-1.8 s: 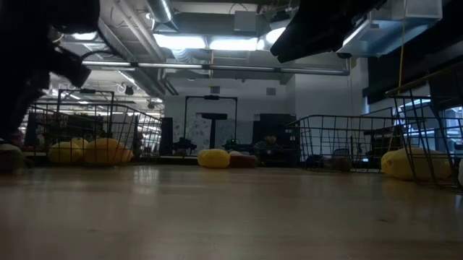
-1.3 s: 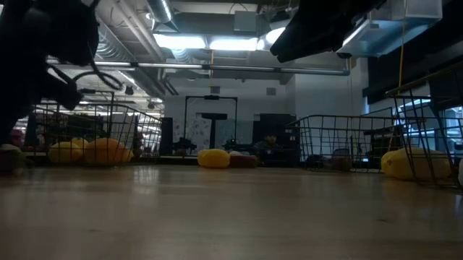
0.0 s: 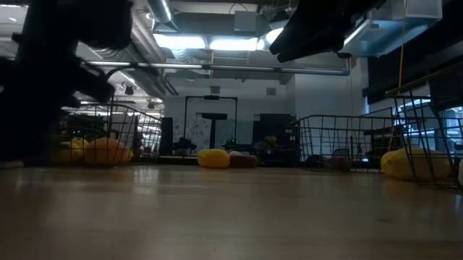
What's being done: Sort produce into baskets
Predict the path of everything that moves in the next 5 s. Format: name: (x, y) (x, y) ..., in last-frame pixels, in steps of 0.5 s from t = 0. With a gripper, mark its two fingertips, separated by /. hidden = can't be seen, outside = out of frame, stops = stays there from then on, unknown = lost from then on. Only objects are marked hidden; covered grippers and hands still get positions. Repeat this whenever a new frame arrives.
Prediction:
reddish sweet potato: (18, 153) (86, 98) (159, 53) (196, 33) (208, 29) (219, 27) (244, 37) (286, 59) (323, 82) (338, 106) (343, 128)
robot's left gripper: (26, 156)/(16, 158) (113, 99)/(107, 93) (184, 40)/(181, 28) (209, 18)/(208, 5) (227, 7)/outside (226, 11)/outside (199, 45)/(197, 25) (198, 74)/(197, 59) (197, 89)/(197, 77) (197, 95)/(198, 83) (197, 95)/(198, 83)
robot's right gripper: (272, 54)/(279, 62) (266, 56)/(277, 72) (246, 66)/(256, 84) (223, 21)/(232, 47) (202, 33)/(213, 55) (205, 34)/(208, 41) (241, 31)/(245, 37) (294, 54)/(299, 55) (325, 94)/(329, 94) (341, 112)/(346, 112) (345, 136)/(351, 136)

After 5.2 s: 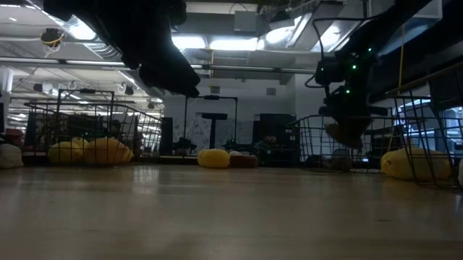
reddish sweet potato: (344, 136) (345, 149) (347, 154) (354, 164) stops
robot's left gripper: (197, 95)/(197, 83) (197, 95)/(197, 83) (198, 95)/(197, 83) (198, 95)/(197, 83) (199, 96)/(200, 85) (199, 96)/(200, 85) (212, 83)/(214, 70) (212, 106)/(219, 96) (209, 111)/(217, 103) (203, 117)/(215, 107) (202, 118)/(207, 115)
robot's right gripper: (346, 143)/(352, 142) (351, 156)/(357, 155) (352, 158)/(358, 157) (349, 158)/(360, 156) (335, 121)/(345, 121) (289, 82)/(296, 87) (271, 40)/(273, 51) (261, 40)/(264, 51) (262, 42)/(265, 53) (262, 43)/(265, 54) (265, 47)/(267, 57)

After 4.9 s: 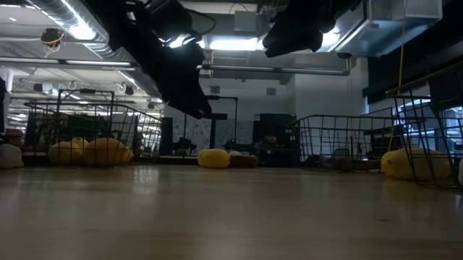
yellow lemon: (216, 159) (216, 159) (216, 159) (216, 159) (220, 155) (225, 150) (210, 134) (182, 108) (154, 83) (143, 102) (133, 120)
robot's left gripper: (202, 118)/(210, 113) (202, 115)/(208, 115) (210, 135)/(214, 138) (216, 153)/(219, 158) (216, 165)/(218, 169) (220, 163)/(222, 166) (220, 122)/(223, 123) (185, 85)/(189, 86) (149, 89)/(156, 90) (122, 114)/(133, 116) (115, 124)/(123, 129)

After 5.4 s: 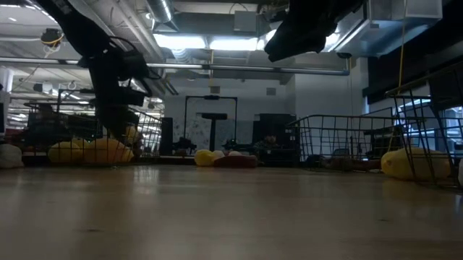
yellow lemon: (124, 135) (125, 139) (132, 149) (136, 155) stops
robot's left gripper: (117, 136)/(122, 142) (119, 141)/(124, 147) (117, 140)/(125, 148) (118, 118)/(126, 125) (145, 94)/(152, 93) (181, 90)/(187, 85) (199, 89)/(207, 83) (204, 118)/(217, 116) (198, 139)/(214, 139) (197, 146)/(213, 148) (195, 157)/(212, 159)
robot's right gripper: (267, 53)/(270, 61) (265, 62)/(269, 69) stops

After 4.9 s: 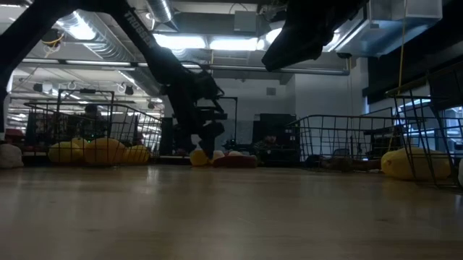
yellow lemon: (201, 157) (199, 157) (198, 134) (173, 89) (139, 76) (124, 101) (122, 124) (124, 139) (125, 148) (127, 153) (127, 153)
robot's left gripper: (195, 156)/(212, 158) (192, 160)/(204, 163) (200, 146)/(207, 148) (175, 88)/(183, 87) (135, 74)/(144, 74) (121, 108)/(130, 111) (119, 136)/(127, 139) (119, 143)/(127, 148) (119, 141)/(129, 147) (123, 115)/(133, 120) (128, 96)/(134, 94)

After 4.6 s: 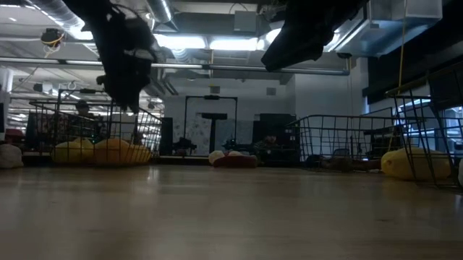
robot's left gripper: (127, 111)/(137, 114) (124, 95)/(129, 92) (91, 89)/(87, 79) (60, 118)/(43, 121) (30, 129)/(14, 147) (23, 140)/(10, 162) (16, 152)/(5, 171) (20, 138)/(4, 154) (14, 131)/outside (14, 137)/outside (10, 151)/outside
robot's right gripper: (264, 64)/(268, 71) (264, 64)/(268, 71) (263, 63)/(268, 71) (263, 63)/(267, 71) (263, 62)/(267, 71) (263, 62)/(267, 72) (262, 74)/(266, 82) stops

